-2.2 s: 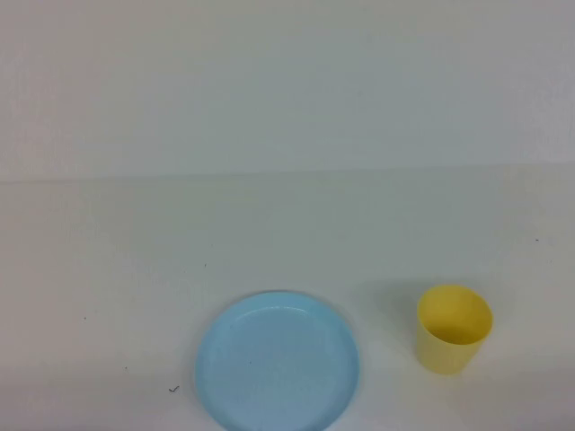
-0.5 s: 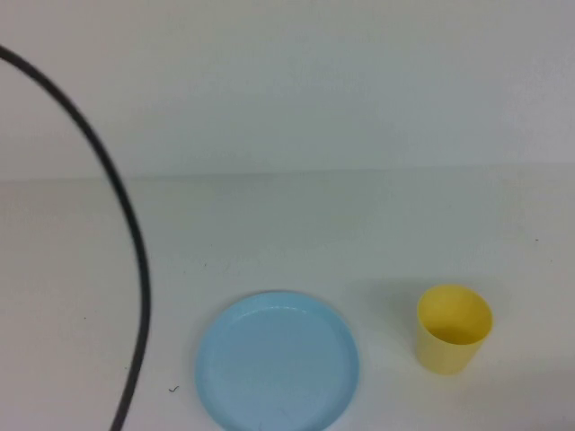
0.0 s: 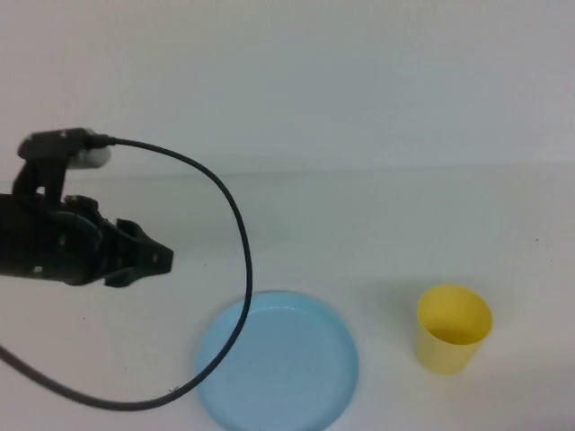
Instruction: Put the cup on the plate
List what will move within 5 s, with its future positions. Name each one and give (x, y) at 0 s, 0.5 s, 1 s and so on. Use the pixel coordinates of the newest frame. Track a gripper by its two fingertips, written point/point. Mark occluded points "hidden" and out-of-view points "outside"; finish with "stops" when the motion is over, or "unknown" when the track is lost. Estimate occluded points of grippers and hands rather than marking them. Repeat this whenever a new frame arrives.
light blue plate: (277, 364) (277, 364) (278, 364) (287, 363) (311, 348) (329, 337) (327, 341) (326, 345) (326, 349) (328, 353) (328, 354)
robot's left gripper: (155, 251)/(171, 253) (176, 312)/(198, 313) (203, 339)/(224, 340) (215, 347)/(217, 348) (249, 287)/(250, 287) (268, 314)/(268, 314) (267, 316)/(268, 316) (266, 314)/(266, 314) (265, 315)/(266, 315) (268, 325)/(268, 325) (268, 275)/(283, 278)

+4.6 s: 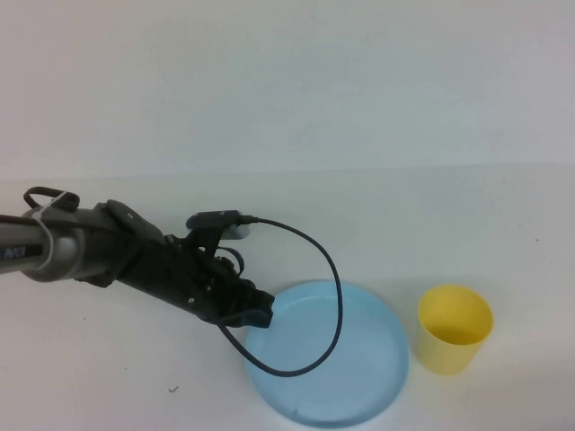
robot's left gripper: (268, 325)/(269, 325) (273, 230)/(280, 232) outside outside outside outside outside stops
robot's right gripper: outside outside outside outside outside outside outside outside outside (569, 53)/(569, 53) outside

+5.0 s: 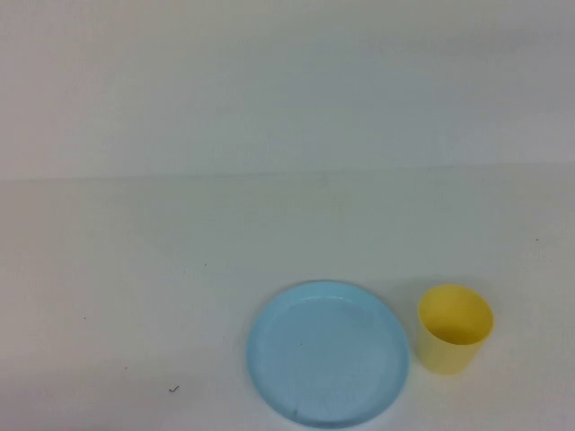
yellow cup: (453, 329) (453, 329) (453, 329) (453, 329) (453, 329) (453, 329) (453, 329) (401, 294) (361, 297) (346, 327) (347, 321)
robot's right gripper: outside outside outside outside outside (503, 240)/(503, 239) (469, 306)/(500, 291) (451, 274)/(454, 273) (354, 293)/(356, 292) (354, 302)/(362, 297) (427, 177)/(430, 175)

